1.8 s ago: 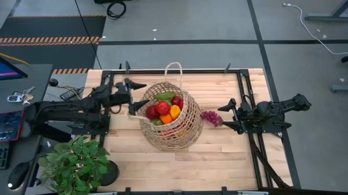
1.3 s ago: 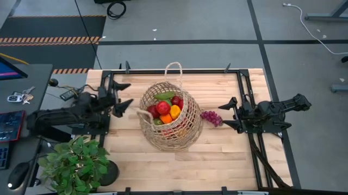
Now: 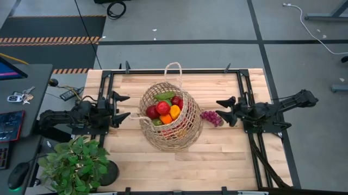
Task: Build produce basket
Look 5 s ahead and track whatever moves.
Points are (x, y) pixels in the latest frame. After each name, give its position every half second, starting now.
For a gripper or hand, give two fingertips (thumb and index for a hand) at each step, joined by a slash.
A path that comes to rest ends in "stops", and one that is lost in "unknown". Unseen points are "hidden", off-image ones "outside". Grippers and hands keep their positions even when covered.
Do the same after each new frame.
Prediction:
purple grape bunch: (212, 118) (212, 118) (212, 118) (212, 118) (212, 118) (212, 118) (212, 118) (212, 118) (212, 118) (211, 116) (210, 111)
robot's left gripper: (130, 97)/(130, 111) (136, 110)/(134, 124) (131, 106)/(128, 121) (133, 109)/(131, 122) (136, 115)/(134, 128) (137, 115)/(135, 128) (138, 113)/(135, 126) (138, 113)/(136, 125) (139, 111)/(138, 124) (138, 111)/(138, 124) (138, 115)/(138, 122)
robot's right gripper: (216, 110)/(216, 101) (208, 114)/(212, 103) (207, 116)/(211, 103) (205, 117)/(210, 104) (204, 119)/(208, 106) (203, 122)/(207, 109) (206, 120)/(212, 109) (208, 121)/(213, 111) (209, 120)/(212, 113) (209, 119)/(211, 114) (209, 115)/(212, 108)

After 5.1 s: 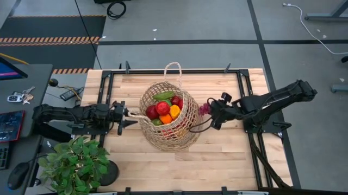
purple grape bunch: (210, 109) (207, 96) (204, 90) (194, 88) (173, 88) (157, 89) (160, 101) (160, 99) stops
robot's right gripper: (209, 114)/(211, 107) (208, 101)/(210, 94) (204, 96)/(203, 89) (199, 91)/(199, 85) (174, 92)/(174, 86) (156, 92)/(156, 87) (161, 104)/(159, 98) (160, 102)/(159, 90) (171, 70)/(181, 61) (180, 74)/(193, 66) (166, 97)/(169, 84)

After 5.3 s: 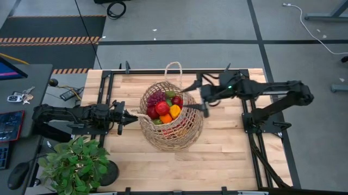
human hand: outside outside outside outside outside outside outside outside (1, 175)/(11, 167) (3, 176)/(15, 165) (5, 177)/(18, 162)
robot's right gripper: (180, 106)/(179, 92) (210, 116)/(204, 103) (221, 113)/(217, 102) (228, 115)/(224, 104) (220, 112)/(218, 103) (217, 117)/(215, 109) stops

